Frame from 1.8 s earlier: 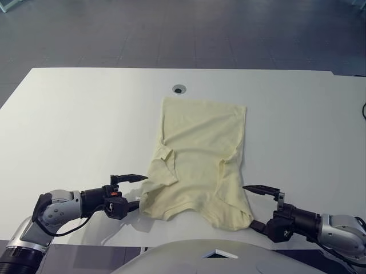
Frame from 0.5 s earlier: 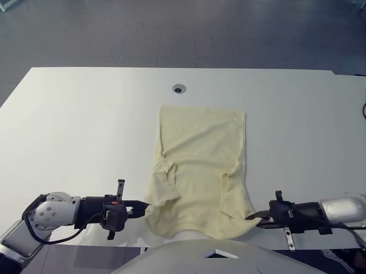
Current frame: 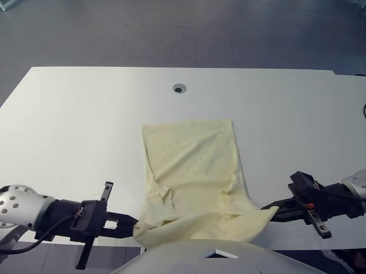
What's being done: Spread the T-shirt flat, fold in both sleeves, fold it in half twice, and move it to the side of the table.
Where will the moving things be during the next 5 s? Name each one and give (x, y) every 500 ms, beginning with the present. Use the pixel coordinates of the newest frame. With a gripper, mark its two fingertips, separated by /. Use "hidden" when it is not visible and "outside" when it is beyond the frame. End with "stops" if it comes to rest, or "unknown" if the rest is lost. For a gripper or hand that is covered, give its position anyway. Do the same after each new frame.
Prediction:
pale yellow T-shirt: (197, 185) (200, 195) (200, 186) (197, 177) (198, 174) (199, 173) (199, 172) (200, 171) (204, 170) stops
left gripper: (141, 223)/(140, 229) (127, 210)/(126, 216) (127, 191)/(126, 198) (150, 143)/(149, 150) (160, 139)/(159, 145) (164, 150)/(164, 157) (168, 160)/(170, 170) (172, 170)/(175, 182) (180, 155)/(184, 169) (168, 130)/(180, 150) (164, 128)/(175, 154)
right gripper: (260, 209)/(263, 217) (274, 220)/(278, 229) (267, 190)/(271, 198) (244, 146)/(244, 154) (242, 144)/(242, 150) (231, 144)/(232, 148) (221, 144)/(221, 147) (210, 143)/(210, 145) (218, 136)/(219, 137) (235, 171)/(235, 173) (236, 163)/(237, 165)

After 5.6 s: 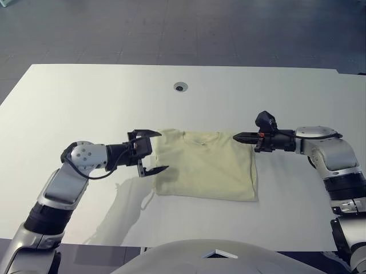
pale yellow T-shirt: (206, 165) (200, 162) (193, 159) (189, 157) (185, 156) (185, 156) (185, 156) (184, 155) (184, 155) (187, 158) (190, 163)
left gripper: (162, 134)/(169, 166) (157, 130)/(159, 160) (150, 115)/(147, 143) (163, 85)/(159, 116) (166, 72)/(166, 105) (141, 134)/(148, 167) (143, 155)/(148, 184) (152, 165)/(153, 190) (159, 175)/(156, 192) (161, 183)/(158, 190) (160, 180)/(157, 186)
right gripper: (233, 136)/(233, 138) (237, 151)/(238, 153) (239, 166)/(240, 167) (228, 157)/(228, 160) (222, 151)/(220, 158) (233, 172)/(232, 193) (226, 175)/(228, 199) (216, 173)/(221, 197) (210, 176)/(216, 195) (213, 190)/(218, 200) (221, 192)/(221, 199)

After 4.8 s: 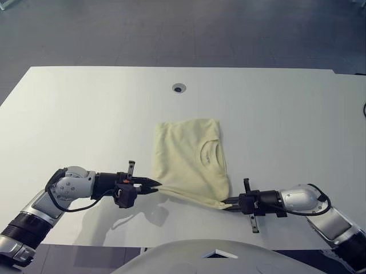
pale yellow T-shirt: (190, 162) (190, 165) (189, 169) (187, 164) (189, 160) (190, 158) (189, 157) (185, 152) stops
left gripper: (162, 184)/(159, 190) (155, 173)/(155, 180) (148, 162)/(151, 170) (156, 143)/(160, 150) (159, 127)/(163, 137) (157, 110)/(165, 126) (156, 98)/(170, 121) (153, 109)/(168, 129) (146, 108)/(165, 124) (133, 94)/(157, 107) (114, 68)/(146, 82)
right gripper: (220, 201)/(222, 209) (223, 177)/(220, 185) (226, 152)/(218, 160) (222, 141)/(214, 149) (220, 134)/(214, 141) (216, 124)/(212, 130) (204, 128)/(202, 132) (206, 138)/(206, 139) (207, 138)/(208, 140) (207, 132)/(208, 134) (192, 134)/(192, 136)

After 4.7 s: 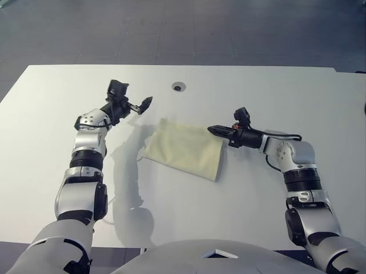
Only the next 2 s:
pale yellow T-shirt: (185, 150) (185, 150) (222, 141) (259, 131) (281, 126)
left gripper: (126, 85)/(152, 96) (107, 56)/(142, 73) (105, 56)/(142, 73) stops
right gripper: (207, 128)/(208, 130) (182, 138)/(182, 140) (221, 119)/(208, 121) (260, 99)/(233, 102) (283, 88)/(248, 90)

